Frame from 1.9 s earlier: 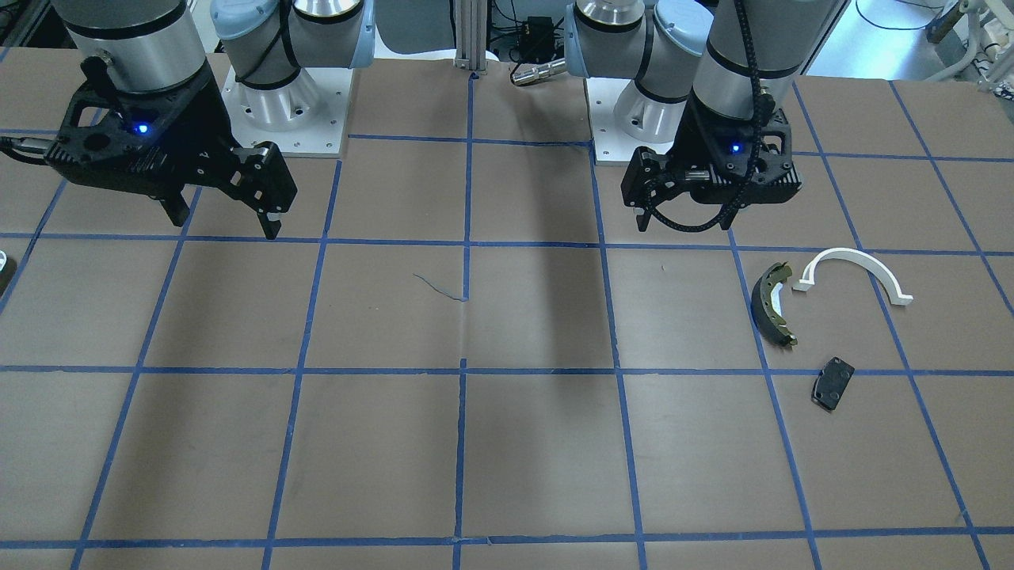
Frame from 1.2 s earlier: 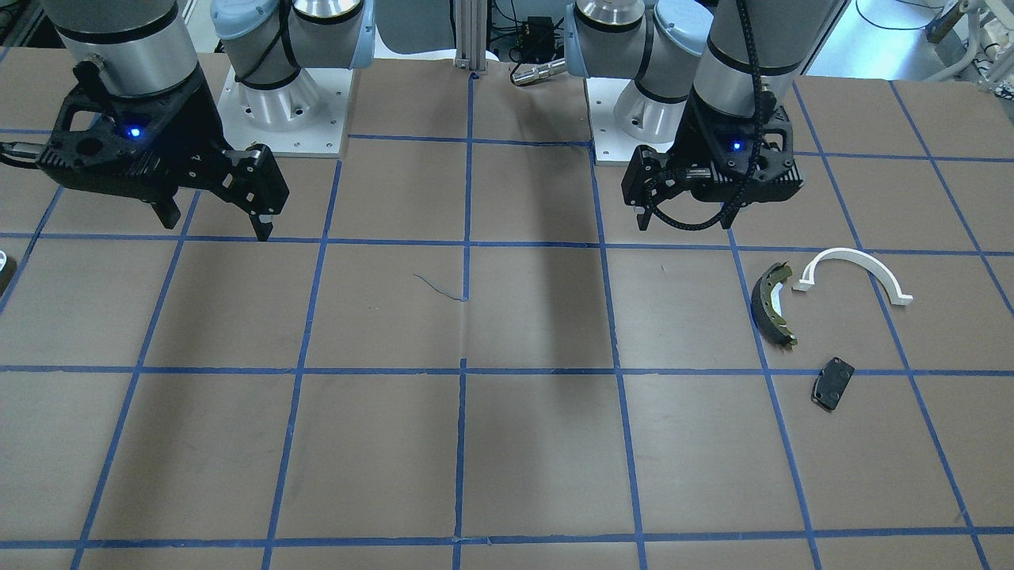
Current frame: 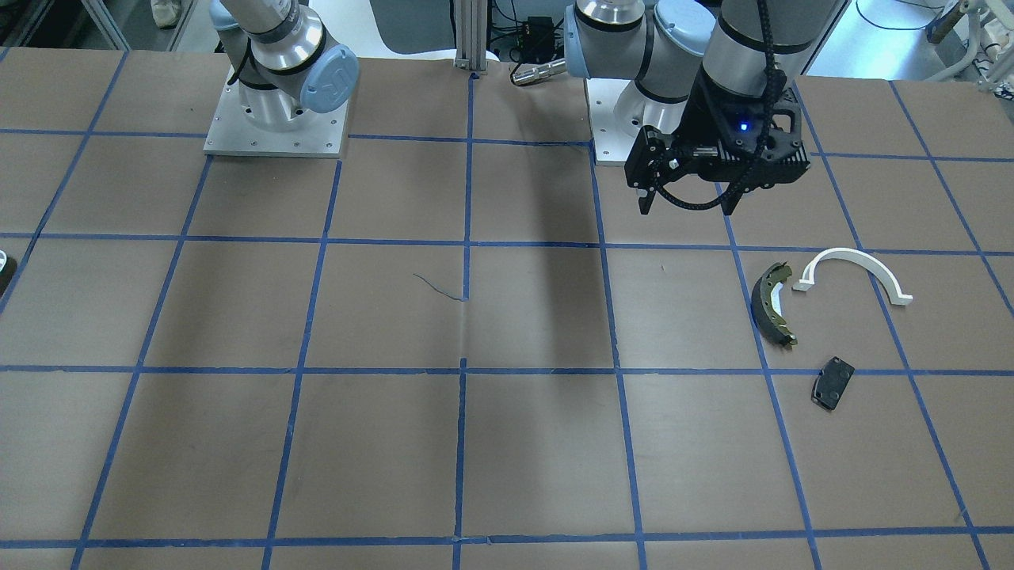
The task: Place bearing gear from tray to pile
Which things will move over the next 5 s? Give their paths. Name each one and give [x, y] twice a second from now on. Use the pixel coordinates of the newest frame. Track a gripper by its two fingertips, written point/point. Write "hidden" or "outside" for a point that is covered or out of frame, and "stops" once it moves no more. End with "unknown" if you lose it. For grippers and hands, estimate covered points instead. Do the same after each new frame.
robot's right gripper: outside outside outside outside outside outside outside outside outside [123, 235]/[106, 234] [315, 275]/[300, 272]

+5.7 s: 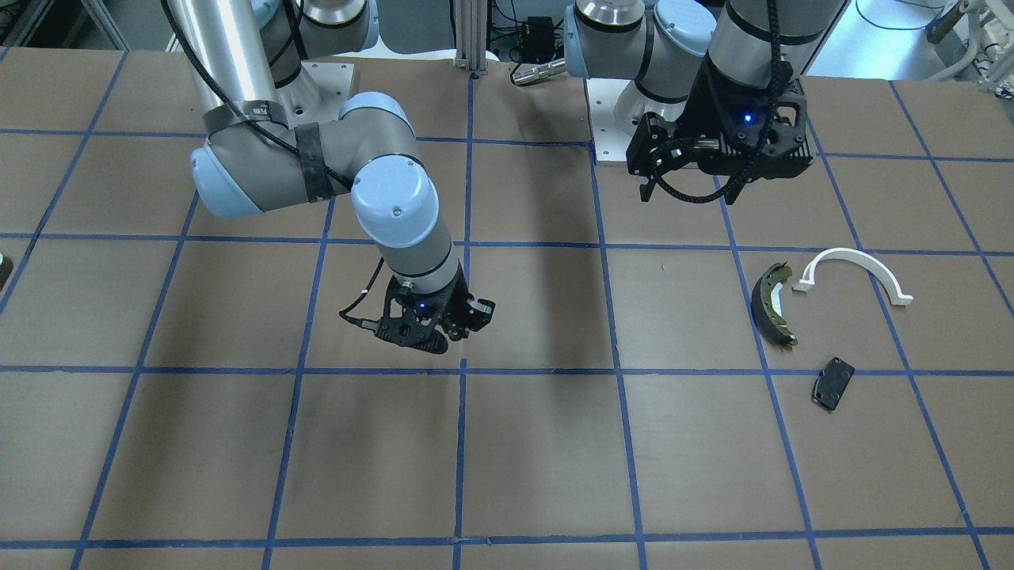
robot's left gripper: [721, 200]/[646, 197] [720, 204]/[645, 202] [706, 226]/[631, 224] [597, 270]/[526, 266] [506, 320]/[442, 318] [478, 342]/[421, 343] [476, 351]/[421, 352] [489, 346]/[439, 345] [491, 350]/[446, 349] [485, 357]/[442, 356] [472, 358]/[458, 358]
robot's right gripper: [470, 330]/[455, 327] [470, 329]/[434, 320] [327, 320]/[259, 314] [108, 281]/[27, 287] outside outside outside outside outside outside outside

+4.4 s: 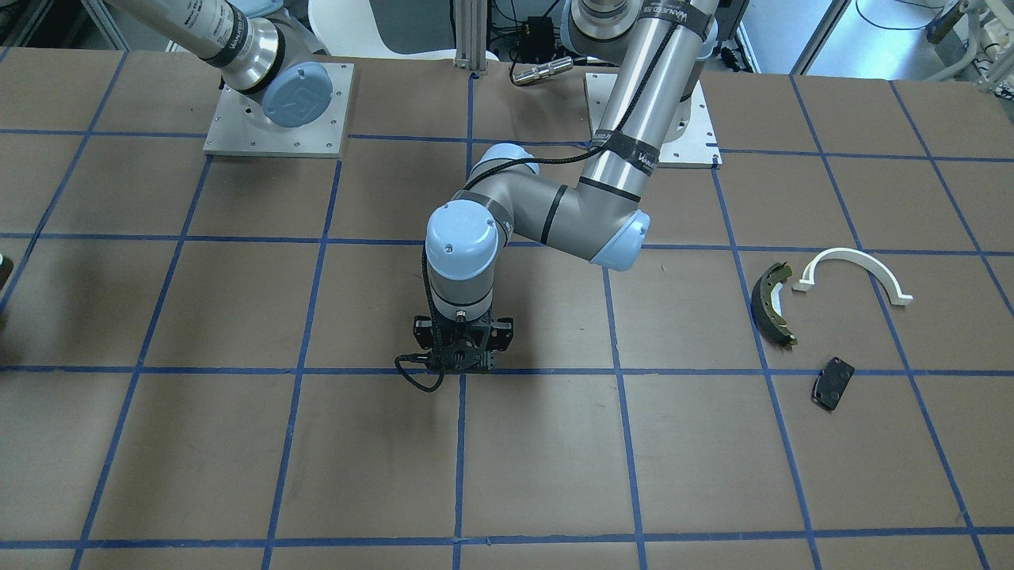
robot's left gripper: [486, 357]/[441, 356] [472, 358]/[457, 358] [503, 352]/[489, 352] [631, 357]/[616, 357] [760, 372]/[745, 370] [795, 382]/[780, 379] [812, 384]/[767, 375] [816, 375]/[756, 361] [764, 370]/[704, 360] [636, 353]/[578, 354] [542, 339]/[486, 344]
robot's right gripper: outside outside outside [103, 242]/[85, 242] [276, 234]/[260, 231] [388, 281]/[372, 278] [476, 331]/[461, 328] [491, 345]/[466, 341] [420, 337]/[349, 328] [260, 210]/[180, 209] [239, 202]/[157, 198]

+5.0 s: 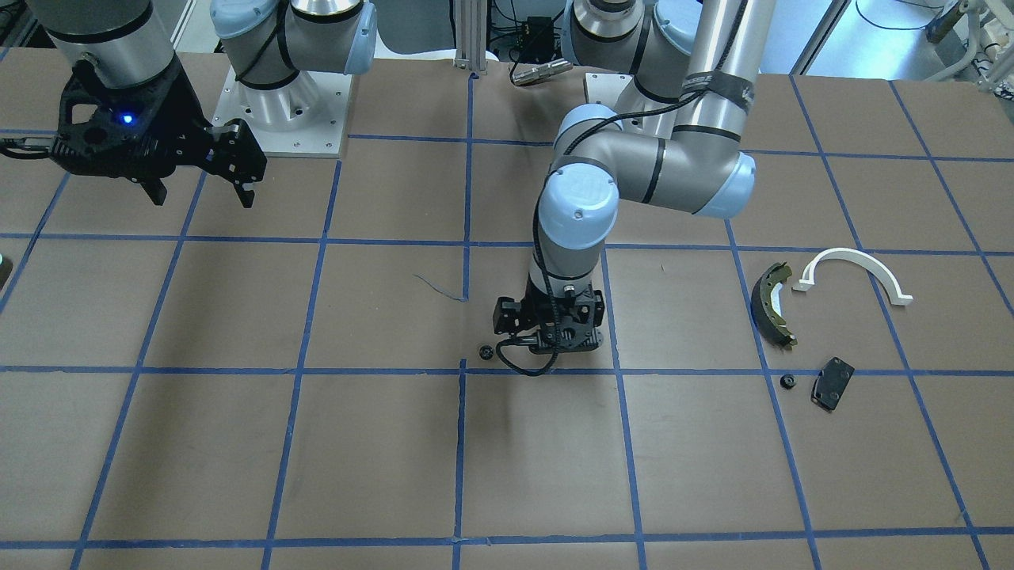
small black bearing gear: [486, 352] hidden hidden hidden hidden hidden hidden hidden hidden [795, 410] [795, 410]
robot's left gripper: [543, 338]/[487, 343] [518, 352]/[463, 357] [506, 355]/[471, 359] [497, 358]/[483, 359] [557, 363]/[542, 364] [711, 369]/[695, 368] [805, 368]/[789, 366] [828, 397]/[812, 394] [825, 408]/[805, 404] [839, 412]/[781, 398] [725, 361]/[659, 353]
robot's right gripper: [240, 202]/[157, 198] [226, 209]/[139, 205] stops

